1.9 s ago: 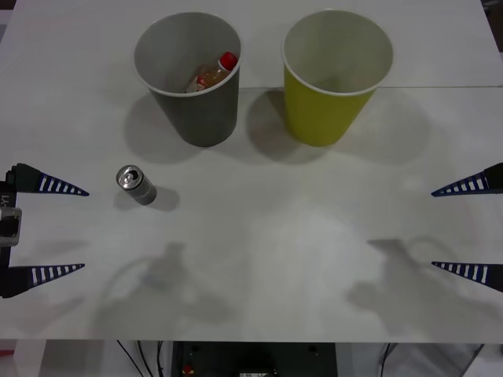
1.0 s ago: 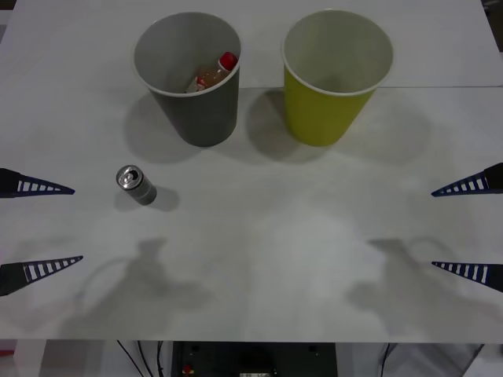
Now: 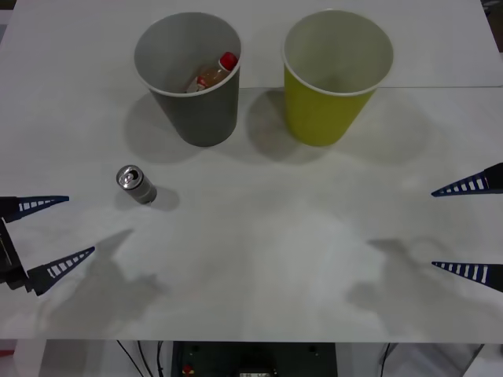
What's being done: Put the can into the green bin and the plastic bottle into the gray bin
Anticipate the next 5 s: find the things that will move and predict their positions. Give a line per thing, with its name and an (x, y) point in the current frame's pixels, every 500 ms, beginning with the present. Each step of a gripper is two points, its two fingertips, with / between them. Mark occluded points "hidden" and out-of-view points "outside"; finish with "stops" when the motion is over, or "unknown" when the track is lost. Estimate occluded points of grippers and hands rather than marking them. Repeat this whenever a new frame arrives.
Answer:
silver and black can: (137, 185) (137, 185) (137, 185) (137, 185) (137, 185) (137, 185) (137, 185) (134, 184) (134, 182) (125, 184) (109, 176)
robot's left gripper: (90, 249)/(67, 203) (102, 236)/(74, 196) (114, 226)/(84, 192) (131, 220)/(101, 189) (139, 208)/(108, 180) (154, 197)/(123, 170) (161, 192)/(130, 166) (151, 182)/(140, 173) (148, 176)/(146, 174) (138, 180)/(136, 178) (121, 179)/(119, 177)

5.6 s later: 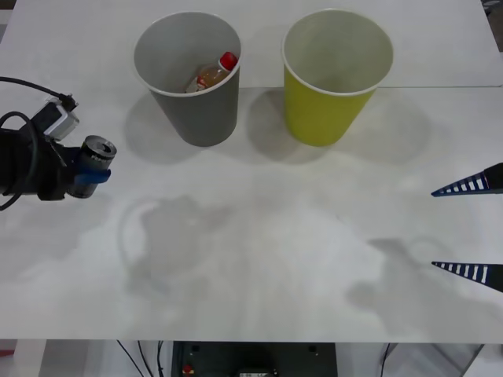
silver and black can: (91, 167) (96, 152) (166, 85) (244, 28) (293, 1) (316, 11) (345, 15) (347, 40) (327, 74) hidden hidden
robot's left gripper: (104, 169)/(102, 166) (106, 159)/(104, 156) (177, 88)/(175, 84) (253, 26)/(251, 23) outside (321, 10)/(318, 7) (352, 3)/(349, 0) (366, 21)/(353, 8) (348, 17)/outside (256, 24)/outside (185, 73)/(173, 20)

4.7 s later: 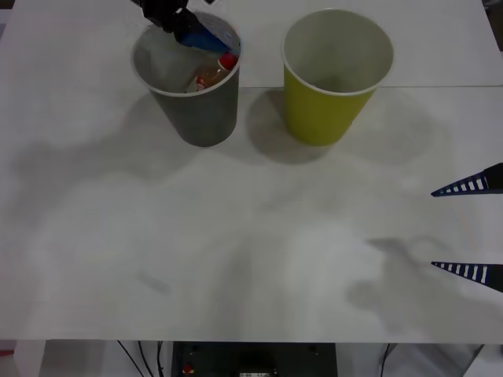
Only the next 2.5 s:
robot's left gripper: (230, 41)/outside (162, 87)/(152, 31) (102, 130)/(99, 73) (71, 182)/(71, 124) (51, 236)/(55, 174) (48, 259)/(58, 197)

